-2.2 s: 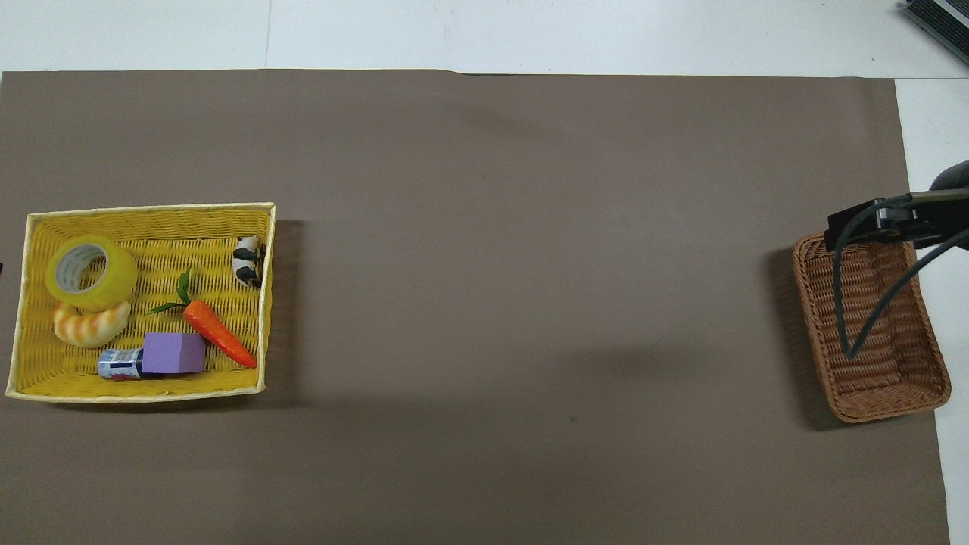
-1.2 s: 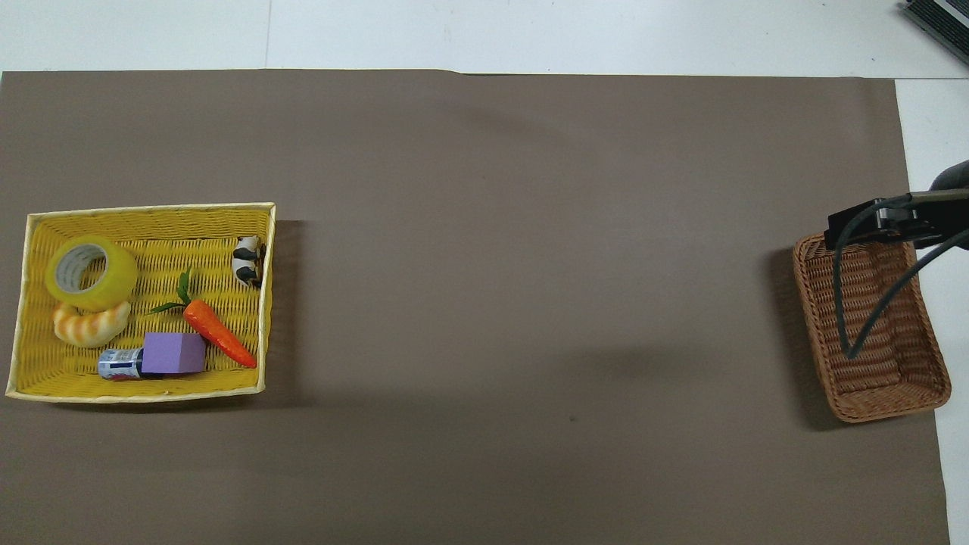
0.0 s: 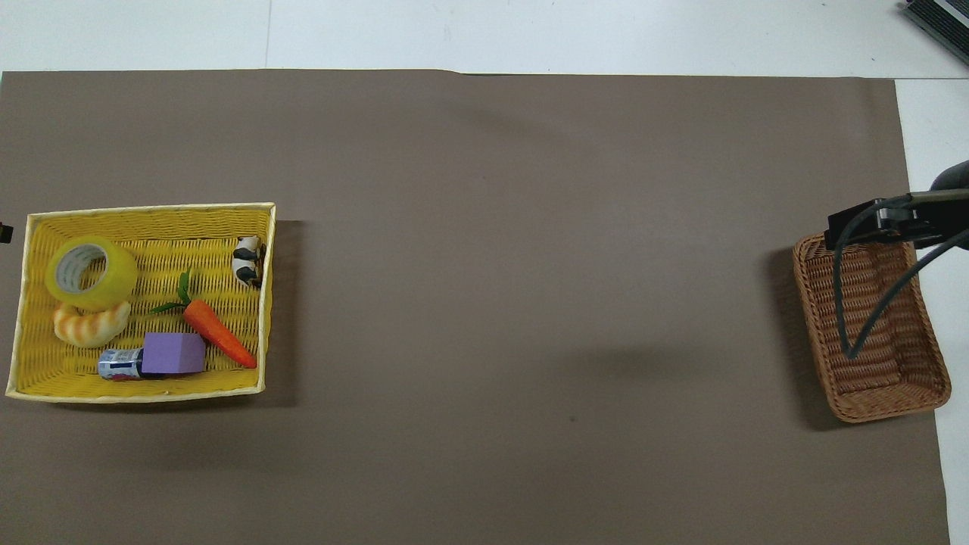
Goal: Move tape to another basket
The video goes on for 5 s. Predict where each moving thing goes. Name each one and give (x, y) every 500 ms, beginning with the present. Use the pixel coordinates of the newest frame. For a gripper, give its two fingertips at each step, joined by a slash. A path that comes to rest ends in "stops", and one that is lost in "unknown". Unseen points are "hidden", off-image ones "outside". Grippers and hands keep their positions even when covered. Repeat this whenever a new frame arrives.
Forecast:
yellow tape roll: (91, 272) (91, 272) (91, 272) (92, 272) (97, 274) (120, 259) (243, 245) (354, 248) (424, 255) (456, 255) (462, 254)
robot's left gripper: outside (35, 253)/outside (67, 264)/(12, 258) (79, 281)/(50, 279) (72, 271)/(59, 269) (88, 254)/(74, 251) (220, 241)/(205, 239) (331, 244)/(317, 243) (402, 254)/(389, 253) (438, 254)/(424, 254) (438, 253)/(425, 254)

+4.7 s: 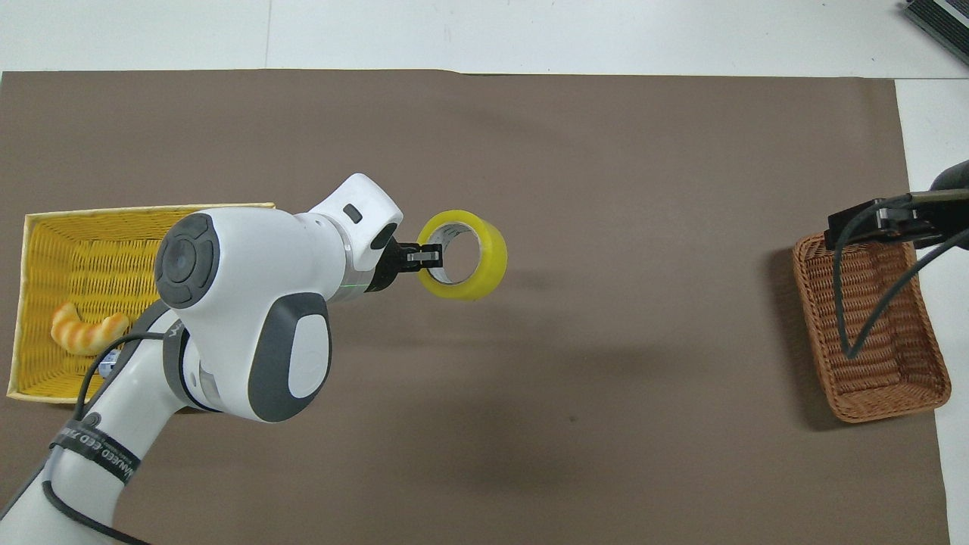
yellow tape roll: (462, 254) (462, 254) (467, 256) (473, 260) (485, 267) (490, 267) (494, 268) (494, 269) (494, 272) (499, 278) (564, 277)
robot's left gripper: (438, 253)/(424, 254) (439, 253)/(425, 254) (442, 255)/(429, 256) (447, 258)/(434, 259) (462, 265)/(448, 265) (470, 266)/(456, 266) (469, 264)/(455, 265) (469, 262)/(455, 263) (477, 260)/(432, 262) (409, 252)/(344, 246) (271, 212)/(197, 203)
robot's right gripper: (917, 237)/(833, 239) (918, 237)/(834, 238) (910, 238)/(828, 239) (785, 237)/(723, 237) (618, 233)/(563, 231) (552, 250)/(499, 246) (520, 264)/(495, 261) (507, 265)/(507, 265) (510, 275)/(510, 275) (515, 282)/(515, 282) (559, 287)/(559, 287)

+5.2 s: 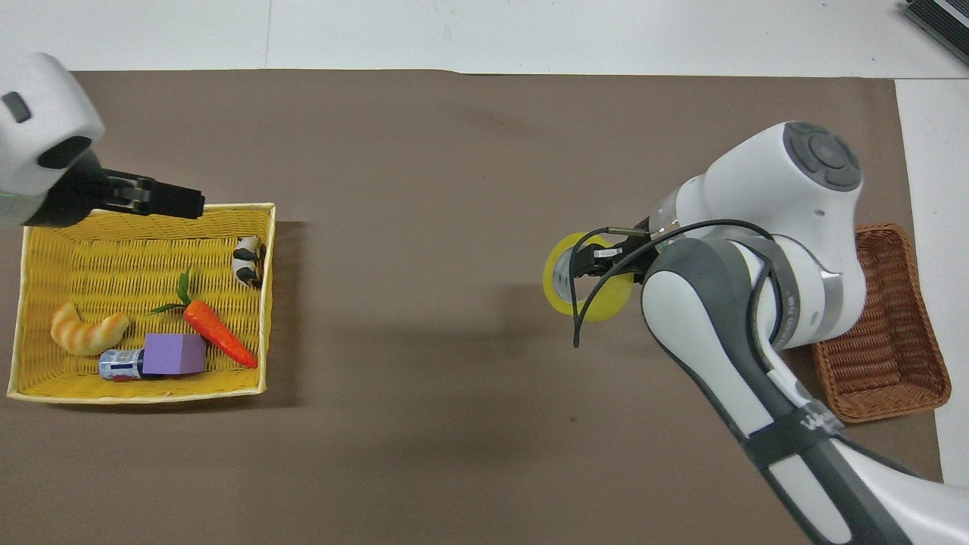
yellow tape roll: (589, 277) (685, 265) (784, 270) (855, 324) (866, 347) stops
robot's left gripper: (199, 204)/(120, 191) (83, 233)/outside (35, 255)/outside stops
robot's right gripper: (603, 280)/(603, 280) (703, 267)/(703, 267) (813, 272)/(813, 272) (901, 327)/(901, 327) (922, 353)/(887, 352) (966, 339)/(890, 339) (938, 277)/(861, 278) (902, 218)/(828, 213) (868, 220)/(792, 213) (916, 249)/(833, 252) (934, 246)/(848, 251)

